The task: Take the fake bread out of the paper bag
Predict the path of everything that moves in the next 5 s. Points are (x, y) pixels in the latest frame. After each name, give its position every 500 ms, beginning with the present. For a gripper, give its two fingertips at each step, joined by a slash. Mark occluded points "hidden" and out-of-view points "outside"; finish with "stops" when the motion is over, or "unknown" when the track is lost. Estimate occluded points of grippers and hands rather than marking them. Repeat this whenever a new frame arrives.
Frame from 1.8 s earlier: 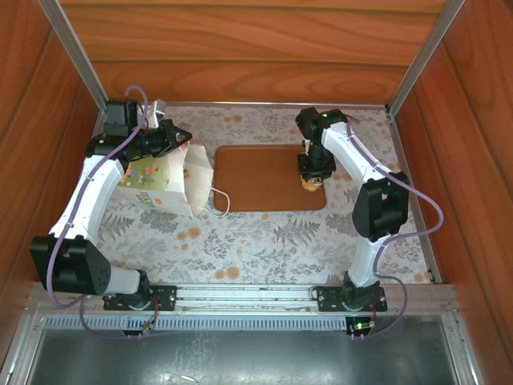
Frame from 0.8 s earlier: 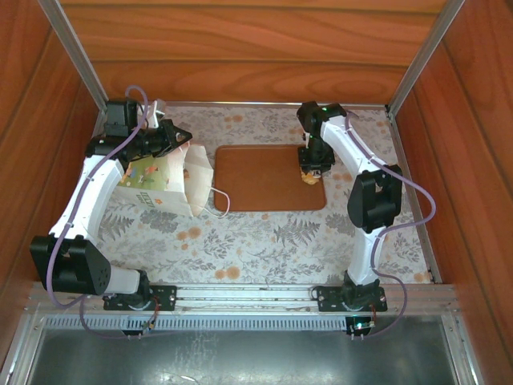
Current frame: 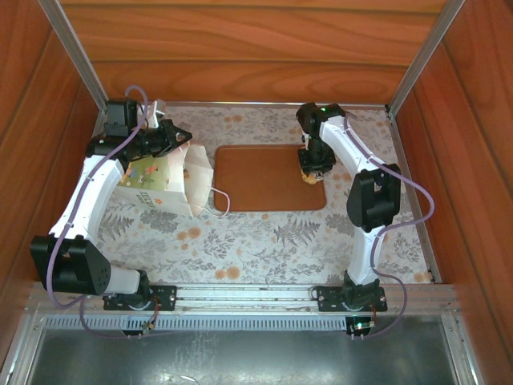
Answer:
white-tipped tongs: (313, 166) (313, 166) (313, 166) (312, 164) (313, 168) (312, 167) (311, 164) (306, 166) (305, 172) (248, 207) (205, 195)
robot's left gripper: (191, 135)/(191, 135) (191, 135)/(191, 135) (191, 135)/(191, 135) (191, 135)/(191, 135) (192, 135)/(192, 135) (192, 135)/(192, 135) (192, 135)/(192, 135) (190, 138)/(190, 138) (186, 140)/(186, 140) stops
robot's right gripper: (309, 175)/(321, 173) (308, 174)/(322, 173) (309, 174)/(321, 172) (308, 171)/(320, 170) (310, 174)/(322, 172) (308, 174)/(323, 172) (308, 172)/(323, 170) (303, 174)/(316, 174) (304, 183)/(315, 183) (254, 219)/(262, 215) (213, 205)/(224, 200)

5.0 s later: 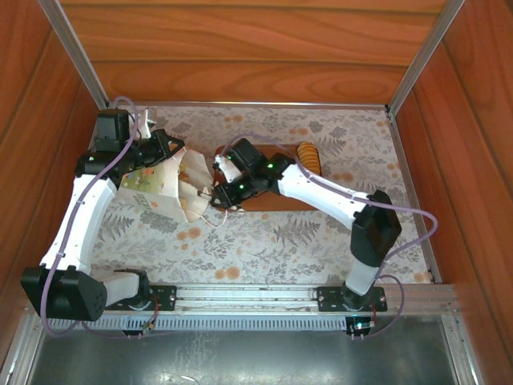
round brown bun: (178, 179) (178, 179) (177, 181) (183, 179) (202, 178) (247, 179) (286, 192) (289, 192) hidden hidden hidden
white-tipped tongs: (205, 195) (193, 190) (191, 190) (199, 192) (224, 195) (266, 200) (295, 211) (296, 205) (292, 201) (304, 201) (314, 201)
robot's right gripper: (212, 205)/(224, 199) (197, 198)/(211, 196) (195, 202)/(207, 200) (201, 201)/(210, 199) (224, 203)/(232, 200) (282, 210)/(293, 208) (294, 222)/(308, 221) (293, 211)/(310, 209) (290, 210)/(305, 207) (309, 212)/(323, 210) (311, 210)/(326, 208)

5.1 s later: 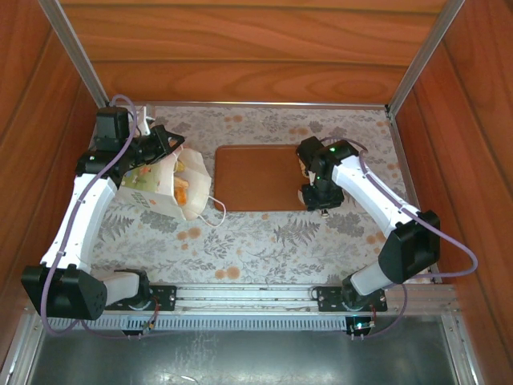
rectangular golden pastry: (172, 194) (172, 194) (172, 194) (172, 194) (172, 194) (172, 194) (173, 194) (177, 194) (185, 192) (187, 191) (190, 190)
white-tipped tongs: (314, 201) (313, 198) (299, 194) (265, 189) (224, 207) (213, 205) (203, 200) (202, 199) (215, 200) (218, 200) (222, 200)
robot's right gripper: (312, 209)/(326, 207) (310, 208)/(326, 205) (310, 200)/(325, 199) (269, 203)/(279, 200) (231, 221)/(240, 213) (222, 217)/(228, 205) (218, 211)/(220, 196) (224, 204)/(226, 194) (231, 207)/(234, 194) (226, 205)/(228, 189) (225, 203)/(226, 192)

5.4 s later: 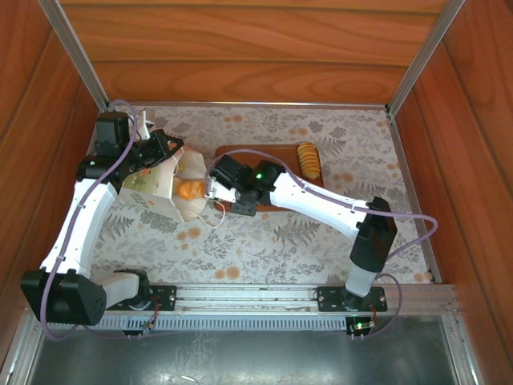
rectangular golden pastry: (192, 189) (226, 195) (261, 196) (273, 198) (277, 196) (281, 195) (281, 198) stops
white-tipped tongs: (224, 200) (257, 206) (290, 207) (299, 208) (302, 205) (303, 203) (289, 187) (278, 190) (279, 192) (273, 185) (245, 196)
robot's right gripper: (240, 203)/(242, 192) (272, 214)/(276, 203) (303, 217)/(309, 208) (307, 217)/(314, 206) (312, 214)/(318, 204) (316, 214)/(322, 203) (286, 191)/(296, 183) (281, 200)/(291, 194) (282, 202)/(293, 195) (280, 194)/(290, 187) (250, 215)/(256, 206)

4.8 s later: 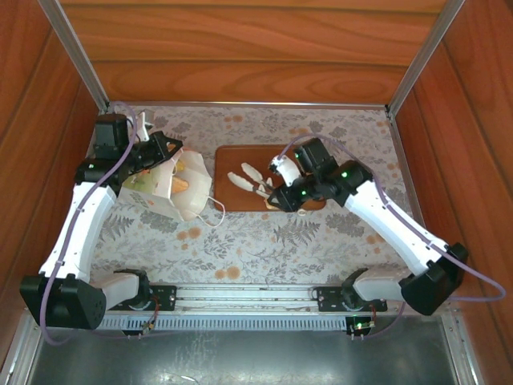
triangular orange croissant: (172, 184) (172, 186) (170, 189) (168, 191) (168, 193) (168, 204) (171, 207) (172, 207) (170, 206) (170, 206) (174, 195)
white-tipped tongs: (261, 188) (221, 207) (203, 204) (193, 204) (197, 206) (202, 217) (205, 219) (200, 211) (196, 206) (194, 205) (203, 201)
robot's left gripper: (181, 143)/(181, 143) (177, 147)/(177, 147) (172, 152)/(173, 152) stops
robot's right gripper: (268, 203)/(277, 196) (231, 221)/(237, 211) (207, 216)/(213, 204) (204, 210)/(211, 198) (209, 211)/(212, 204) (217, 226)/(220, 218) (217, 227)/(221, 215) (211, 222)/(216, 208) (208, 221)/(213, 207) (208, 221)/(212, 210) (213, 213)/(217, 204)

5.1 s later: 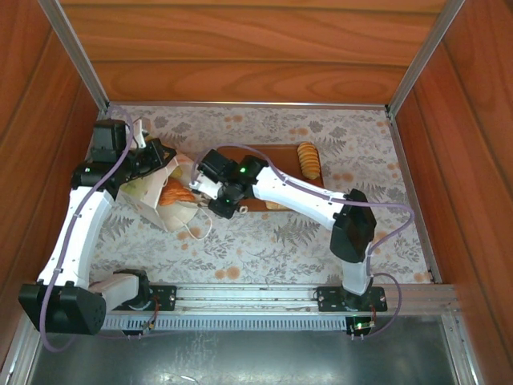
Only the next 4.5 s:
paper bag: (157, 184) (163, 181) (163, 178) stops
triangular orange croissant: (175, 192) (202, 188) (236, 172) (241, 183) (237, 186) (238, 191) (239, 189) (250, 187) stops
white-tipped tongs: (205, 201) (236, 206) (263, 198) (260, 200) (252, 202) (251, 179) (256, 177) (269, 172) (269, 183) (269, 193)
robot's left gripper: (174, 151)/(174, 151) (177, 142)/(177, 142) (171, 136)/(171, 136) (170, 139)/(170, 139) (170, 138)/(170, 138) (169, 141)/(169, 141) stops
robot's right gripper: (216, 212)/(220, 204) (244, 218)/(250, 209) (271, 208)/(280, 202) (260, 211)/(271, 205) (252, 215)/(265, 209) (254, 187)/(266, 181) (258, 185)/(268, 180) (271, 180)/(281, 173) (278, 195)/(285, 184) (276, 202)/(281, 190)

